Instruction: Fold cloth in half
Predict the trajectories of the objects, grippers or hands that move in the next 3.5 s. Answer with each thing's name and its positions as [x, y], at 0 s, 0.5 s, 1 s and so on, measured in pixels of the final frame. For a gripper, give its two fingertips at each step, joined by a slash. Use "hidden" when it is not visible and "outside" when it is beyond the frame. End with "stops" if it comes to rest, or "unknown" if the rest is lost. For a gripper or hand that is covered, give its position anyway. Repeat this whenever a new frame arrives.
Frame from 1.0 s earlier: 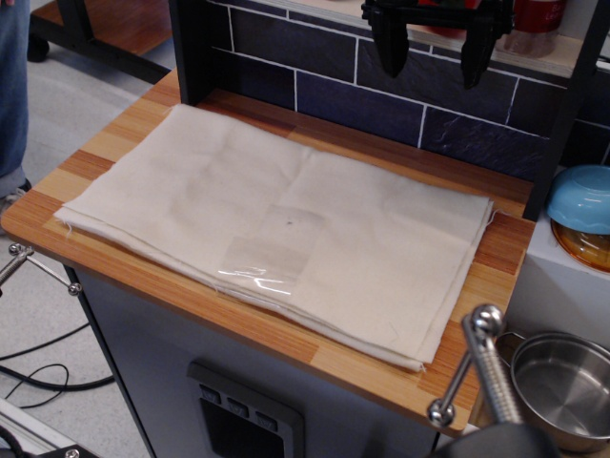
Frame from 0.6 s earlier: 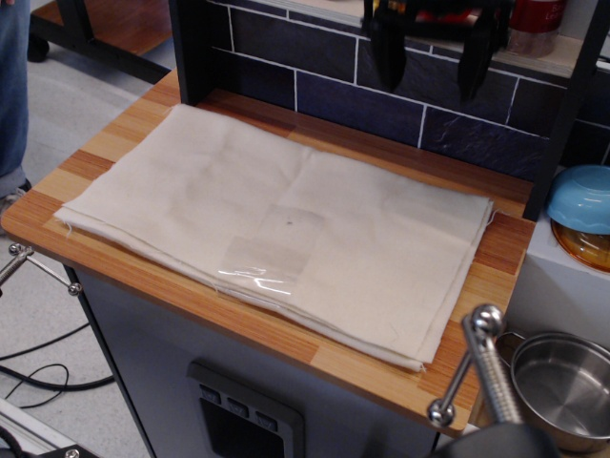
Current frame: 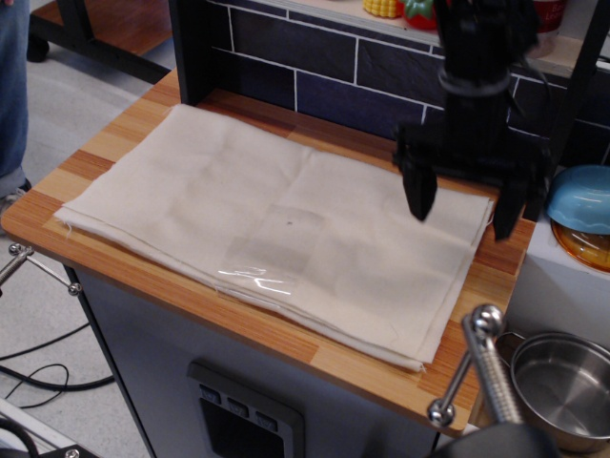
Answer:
cream white cloth: [282, 229] [283, 229] [284, 230] [288, 229] [263, 221] [231, 185] [204, 153] [188, 170]
black robot gripper: [420, 220]/[500, 240] [425, 256]/[497, 276] [434, 282]/[494, 302] [437, 274]/[459, 283] [395, 246]/[410, 254] [300, 143]/[314, 145] [191, 68]/[204, 63] [122, 25]/[139, 21]

